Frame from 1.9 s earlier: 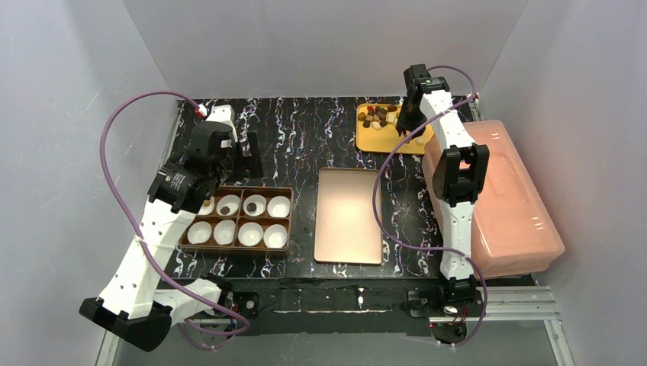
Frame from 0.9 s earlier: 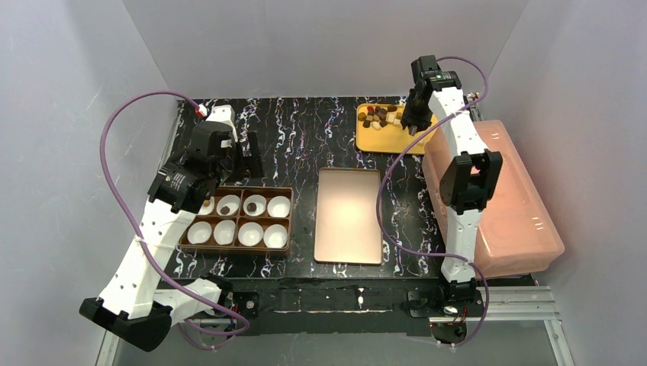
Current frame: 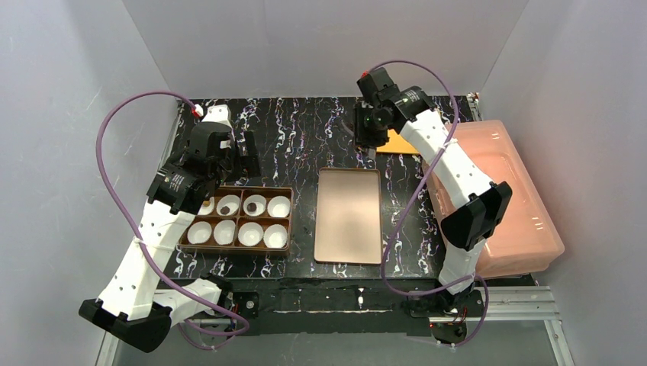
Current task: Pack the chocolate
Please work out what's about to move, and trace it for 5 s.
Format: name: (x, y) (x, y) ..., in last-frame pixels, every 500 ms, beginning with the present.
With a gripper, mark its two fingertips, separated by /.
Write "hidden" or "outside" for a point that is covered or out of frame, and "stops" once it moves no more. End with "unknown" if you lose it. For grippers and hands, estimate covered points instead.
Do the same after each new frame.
dark chocolate piece: hidden (285, 174) (275, 188) (277, 199) (280, 203) stops
metal tongs: (360, 140) (310, 183) (298, 196) (297, 204) (297, 200) (303, 186) (359, 145) (392, 123) hidden (412, 133) (411, 132)
right gripper: (359, 145)/(371, 146) (310, 189)/(319, 183) (301, 204)/(309, 196) (300, 210)/(308, 203) (298, 208)/(307, 200) (302, 192)/(311, 186) (355, 152)/(368, 151) (385, 129)/(400, 131) (395, 130)/(408, 133) (401, 133)/(415, 137) (401, 135)/(416, 139)

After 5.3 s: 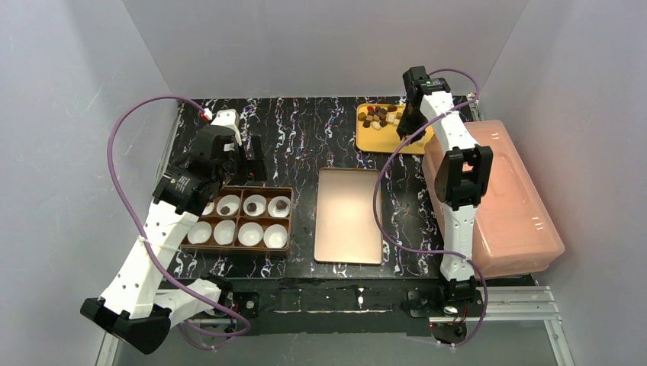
dark chocolate piece: hidden hidden hidden hidden hidden (197, 210) (194, 223) (198, 234) (203, 235) stops
metal tongs: (410, 131) (398, 129) (349, 139) (280, 171) (246, 200) (230, 215) (226, 225) (223, 233) (223, 226) (237, 202) (288, 163)
left gripper: (261, 179)/(240, 181) (259, 179)/(238, 181) (250, 173)/(229, 175) (241, 170)/(220, 173) (236, 173)/(215, 176) (232, 177)/(211, 180) (231, 178)/(210, 181) (233, 175)/(212, 178) (232, 171)/(211, 175) (231, 163)/(209, 170) (235, 161)/(213, 168)
right gripper: (400, 135)/(414, 139) (391, 135)/(406, 138) (348, 148)/(361, 147) (285, 180)/(294, 173) (255, 209)/(262, 200) (239, 224)/(246, 213) (234, 233)/(240, 223) (232, 240)/(238, 230) (232, 235)/(238, 224) (246, 211)/(253, 202) (293, 172)/(302, 167)

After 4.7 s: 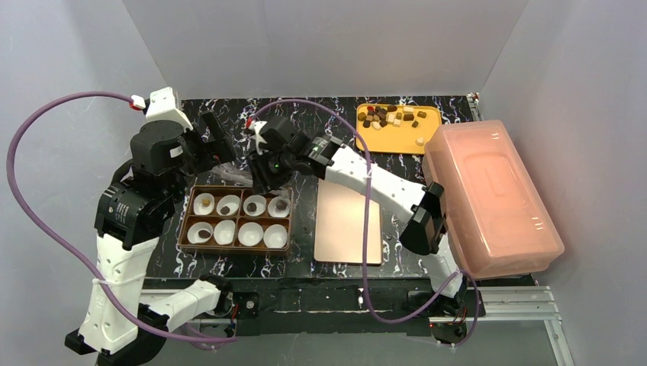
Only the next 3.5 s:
metal tongs: (250, 183) (327, 144) (384, 128) (401, 123) stops
left gripper: (231, 159)/(208, 167) (239, 164)/(218, 169) (253, 173)/(232, 176) (257, 171)/(236, 174) stops
right gripper: (258, 192)/(266, 184) (327, 153)/(338, 150) (378, 135)/(393, 136) (393, 131)/(408, 133) stops

